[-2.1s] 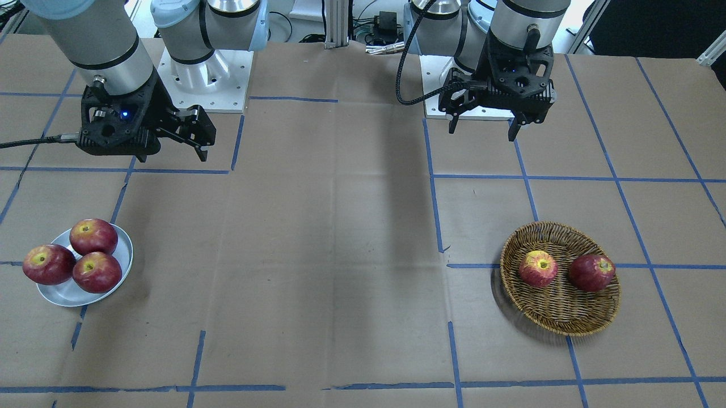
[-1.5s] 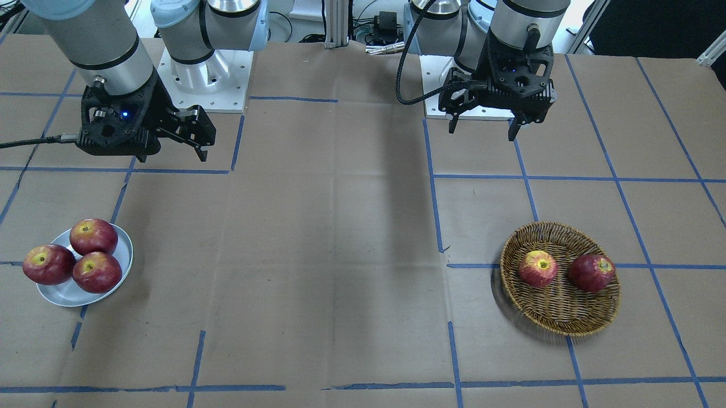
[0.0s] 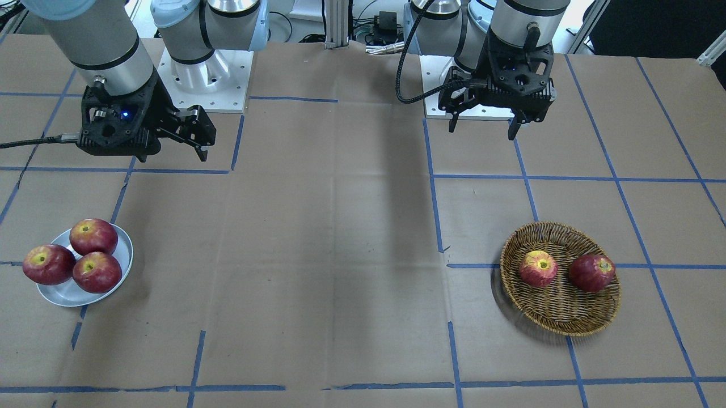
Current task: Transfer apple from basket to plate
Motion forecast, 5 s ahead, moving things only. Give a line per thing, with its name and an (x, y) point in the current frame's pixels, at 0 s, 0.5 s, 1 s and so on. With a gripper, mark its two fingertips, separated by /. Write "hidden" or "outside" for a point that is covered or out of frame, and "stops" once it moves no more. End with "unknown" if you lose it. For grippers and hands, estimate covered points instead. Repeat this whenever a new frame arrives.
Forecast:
red-yellow apple: (538, 269) (538, 269) (538, 269) (538, 269) (538, 269) (538, 269) (538, 269) (538, 269) (538, 269) (488, 266) (408, 261)
robot's left gripper: (507, 138)/(453, 131) (507, 138)/(453, 131) (506, 138)/(453, 131) (517, 165)/(467, 155) (549, 208)/(503, 196) (569, 254)/(525, 240) (567, 277)/(525, 263) (553, 280)/(515, 266) (541, 278)/(519, 270) (521, 272)/(496, 265) (418, 268)/(393, 263)

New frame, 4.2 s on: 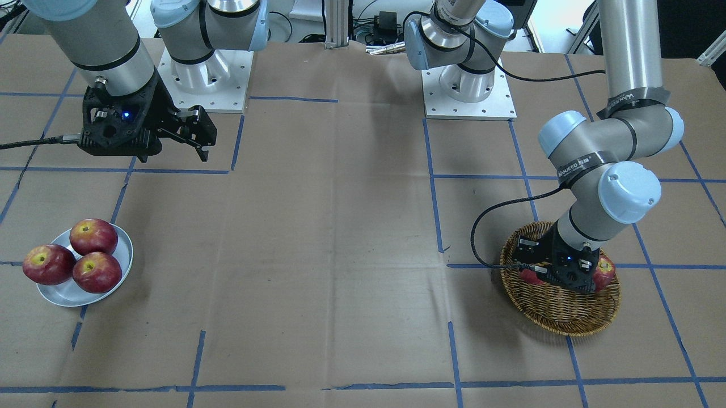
red-yellow apple: (538, 269) (458, 264) (379, 260) (335, 264) (327, 264) stops
robot's left gripper: (543, 277)/(519, 269) (490, 271)/(464, 265) (385, 269)/(361, 264) (343, 272)/(321, 268) (340, 270)/(317, 266) (349, 266)/(308, 258) (407, 217)/(358, 209) (496, 137)/(441, 130) (518, 129)/(463, 121) stops
robot's right gripper: (204, 156)/(149, 157) (204, 156)/(149, 157) (204, 156)/(149, 157) (203, 156)/(149, 157) (203, 156)/(148, 157) (203, 156)/(148, 157) (203, 156)/(149, 157) (203, 157)/(148, 158) (251, 174)/(196, 174) (326, 213)/(276, 212) (354, 239)/(309, 238)

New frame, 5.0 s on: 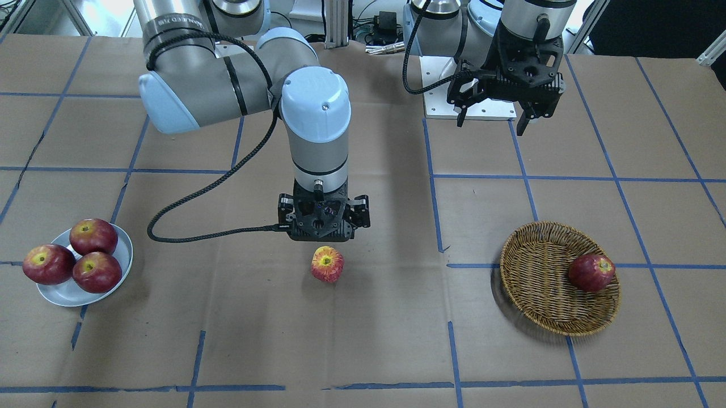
red-yellow apple: (327, 264) (327, 264) (327, 264) (327, 266) (285, 263) (187, 252) (139, 247) (91, 243) (53, 240) (56, 242) (59, 244)
robot's right gripper: (354, 239)/(309, 239) (351, 253)/(309, 254) (350, 267)/(310, 267) (342, 273)/(316, 273) (313, 268)/(286, 268) (178, 252)/(147, 253) (95, 232)/(66, 236) (75, 239)/(47, 243) (77, 245)/(50, 250) (81, 249)/(51, 254) (78, 246)/(27, 254)

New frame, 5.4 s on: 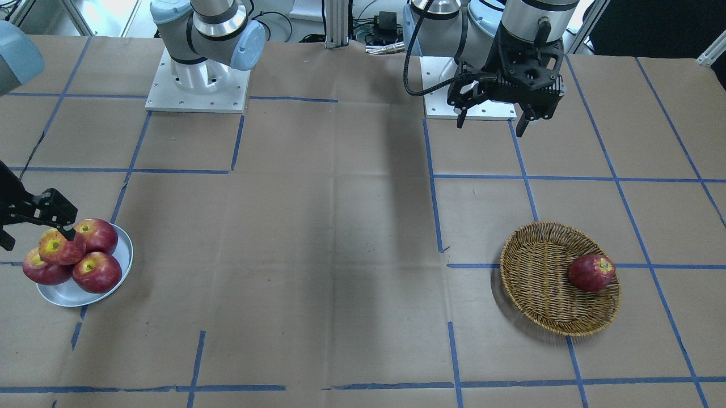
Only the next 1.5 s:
robot's right gripper: (71, 237)/(15, 246) (103, 193)/(44, 199) (178, 157)/(120, 158) (209, 150)/(152, 151)

